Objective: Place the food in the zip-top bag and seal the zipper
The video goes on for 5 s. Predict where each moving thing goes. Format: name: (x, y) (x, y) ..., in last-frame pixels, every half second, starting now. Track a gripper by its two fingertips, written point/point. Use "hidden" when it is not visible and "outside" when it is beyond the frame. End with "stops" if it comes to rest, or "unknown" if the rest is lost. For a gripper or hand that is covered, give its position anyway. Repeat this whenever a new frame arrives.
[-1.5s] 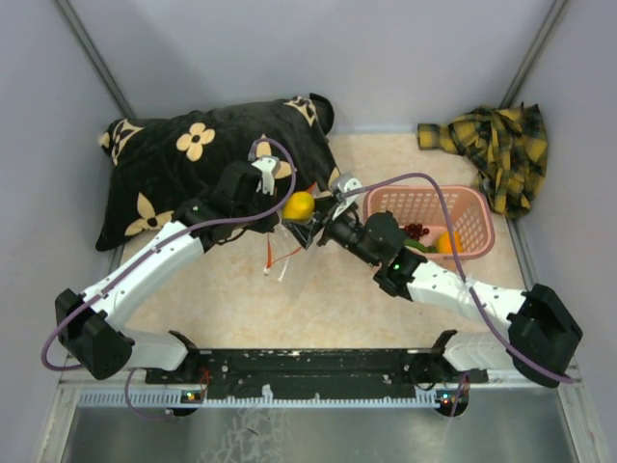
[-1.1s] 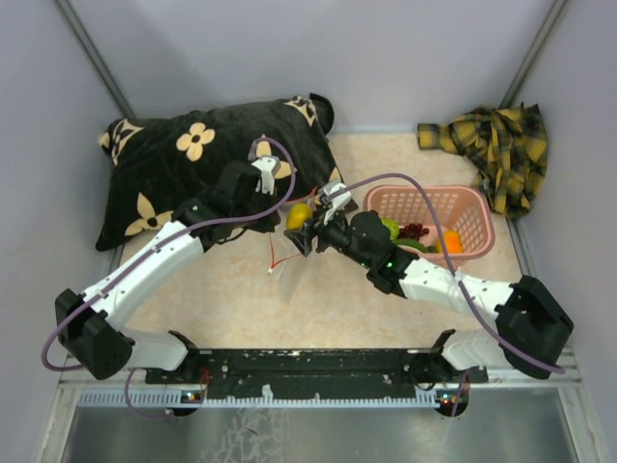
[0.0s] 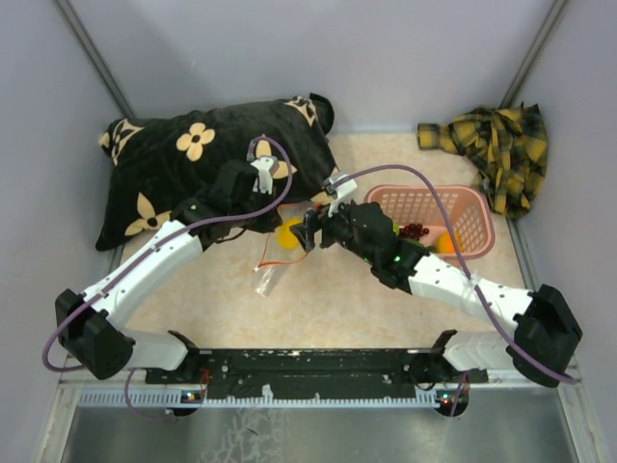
clear zip-top bag with orange zipper: (284, 246) (285, 245) (286, 244) (290, 231) (291, 218) (290, 221) (288, 225) (286, 228) stops
yellow mango: (289, 233) (291, 233) (293, 232) (296, 227) (297, 225) (294, 230) (291, 235) (288, 241) (285, 246) stops
robot's left gripper: (281, 221)/(281, 221) (281, 222)/(281, 222) (279, 220)/(279, 220) (257, 197)/(257, 197) (261, 203)/(261, 203) (265, 203)/(265, 203) (267, 213)/(267, 213) stops
robot's right gripper: (291, 227)/(314, 212) (302, 237)/(317, 234) (307, 235)/(307, 235) (319, 209)/(320, 209) (315, 217)/(317, 217) (308, 221)/(326, 213) (358, 205)/(385, 200) (394, 227)/(427, 218) (394, 253)/(418, 235) (393, 263)/(411, 249) (397, 250)/(415, 239)

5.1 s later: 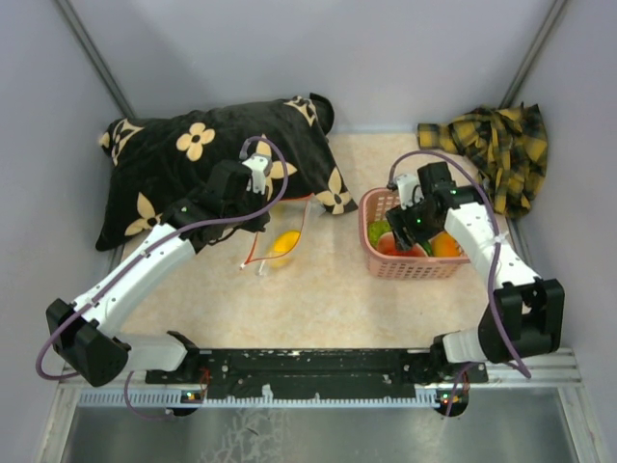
clear zip-top bag with orange zipper: (284, 232) (285, 232) (286, 232) (294, 234) (304, 236) (310, 237) (310, 244) (307, 248) stops
yellow mango: (284, 248) (285, 248) (286, 248) (291, 250) (297, 252) (301, 252) (301, 256) (298, 261) (297, 262) (293, 260) (289, 260)
watermelon slice: (403, 246) (398, 233) (393, 221) (372, 224) (346, 232) (336, 236) (331, 232) (327, 232) (325, 231) (323, 232) (313, 242)
robot's left gripper: (268, 217)/(268, 217) (268, 217)/(268, 217) (271, 218)/(271, 218) (271, 213)/(271, 213) (292, 216)/(292, 216) (301, 214)/(301, 214) (312, 223)/(312, 223) (320, 233)/(320, 233) (314, 231)/(314, 231) (309, 228)/(309, 228) (303, 228)/(303, 228)
robot's right gripper: (399, 248)/(418, 237) (412, 223)/(436, 217) (401, 214)/(426, 211) (360, 213)/(383, 210) (328, 222)/(350, 220) (336, 233)/(359, 233) (326, 225)/(349, 228) (321, 226)/(343, 230) (317, 224)/(340, 227) (315, 220)/(340, 224) (315, 212)/(342, 214)

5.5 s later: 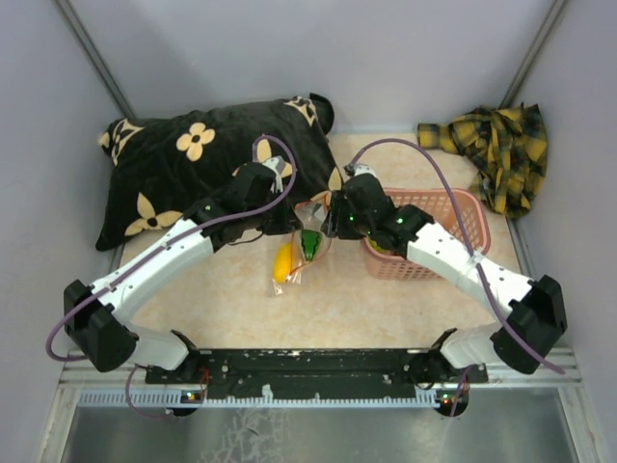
clear zip-top bag with orange zipper: (304, 243) (310, 214) (301, 216) (295, 220) (288, 226) stops
yellow mango: (286, 261) (324, 237) (305, 246) hidden hidden hidden hidden (288, 246) stops
watermelon slice: (309, 244) (315, 228) (299, 234) (295, 237) (286, 240) stops
robot's left gripper: (302, 225)/(302, 225) (291, 215)/(291, 215) (268, 202)/(268, 202) (271, 208)/(271, 208) (270, 213)/(270, 213) stops
robot's right gripper: (323, 228)/(334, 229) (324, 204)/(324, 204) (336, 203)/(337, 203) (327, 210)/(337, 208) (356, 204)/(381, 203) (383, 221)/(414, 225) (379, 234)/(406, 238) (391, 240)/(419, 241) (399, 255)/(424, 254) (402, 260)/(420, 260) (411, 254)/(419, 254)

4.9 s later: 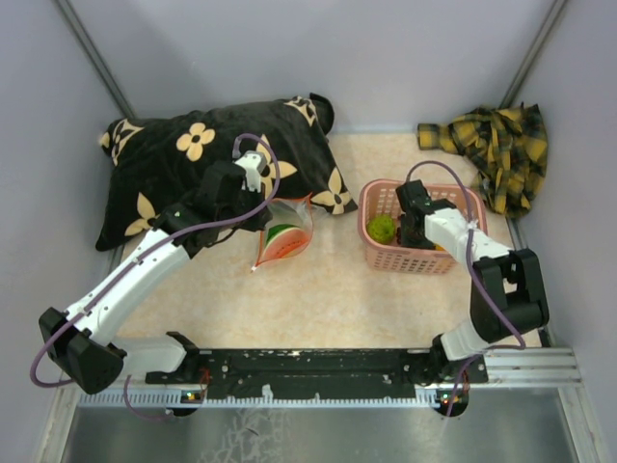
yellow mango: (288, 246) hidden hidden hidden hidden hidden hidden hidden hidden hidden (267, 258)
watermelon slice: (284, 242) (283, 241) (281, 238) (280, 237) (280, 236) (280, 236) (280, 236) (281, 238) (280, 242) (277, 246) (274, 250)
dark red grape bunch: (409, 235) (412, 233) (416, 226) (405, 205) (381, 196) (340, 198) (308, 200) (299, 214) (296, 220) (293, 224) (291, 227)
green grape leaf: hidden (424, 247) (418, 241) (400, 221) (374, 214) (337, 219) (308, 222) (302, 234) (309, 242) (318, 249) (326, 255)
robot's right gripper: (411, 255)/(418, 255) (414, 249)/(421, 249) (416, 232)/(424, 232) (407, 203)/(416, 204) (383, 199)/(391, 200) (336, 205)/(343, 204) (308, 207)/(315, 206) (293, 218)/(300, 219) (292, 226)/(298, 227) (285, 219)/(291, 221) (275, 216)/(296, 221)

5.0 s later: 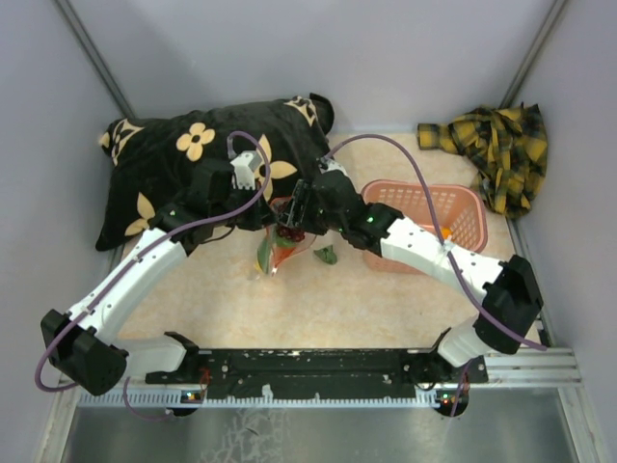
clear zip-top bag with orange zipper: (283, 236) (281, 238) (279, 240) (286, 234) (294, 229) (294, 234) (290, 239) (285, 241) (280, 242) stops
yellow mango: (267, 258) (261, 257) (255, 255) (279, 261) (304, 266) (295, 265) (281, 264) (271, 260) (260, 256) stops
watermelon slice: (275, 250) (270, 249) (266, 248) (283, 247) (301, 247) (296, 249) (288, 250) (279, 249) (270, 247) stops
dark red grape bunch: (291, 227) (288, 237) (284, 248) (294, 240) (304, 233) (304, 241) (299, 249) (292, 251) (284, 252) stops
robot's right gripper: (278, 218)/(293, 222) (276, 215)/(306, 216) (303, 230)/(318, 228) (310, 242)/(311, 242) (313, 210)/(314, 210) (322, 218)/(326, 217) (332, 207)/(357, 204) (372, 204)/(406, 209) (378, 214)/(409, 223) (372, 218)/(401, 228) (372, 229)/(400, 238)

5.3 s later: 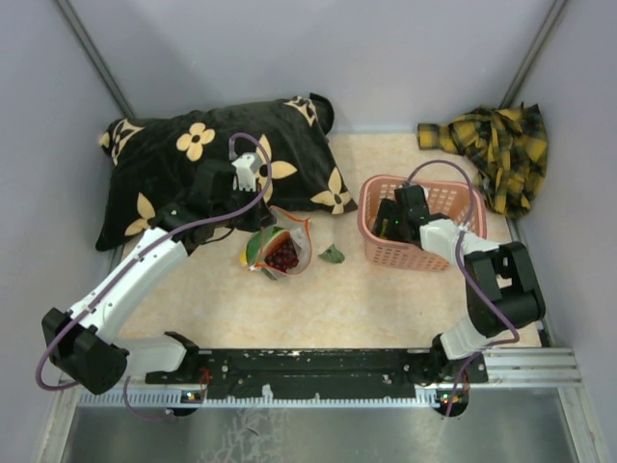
bumpy green fruit: (385, 228) (379, 224) (373, 221) (366, 218) (311, 223) (291, 240) (291, 243) (293, 249) (294, 254) stops
robot's right gripper: (375, 233)/(399, 240) (384, 226)/(410, 233) (388, 213)/(416, 219) (354, 217)/(382, 215) (295, 233)/(318, 220) (278, 253)/(298, 239) (279, 247)/(301, 235) (279, 249)/(306, 235) (281, 245)/(310, 230) (300, 238)/(326, 228) (307, 250)/(320, 246)

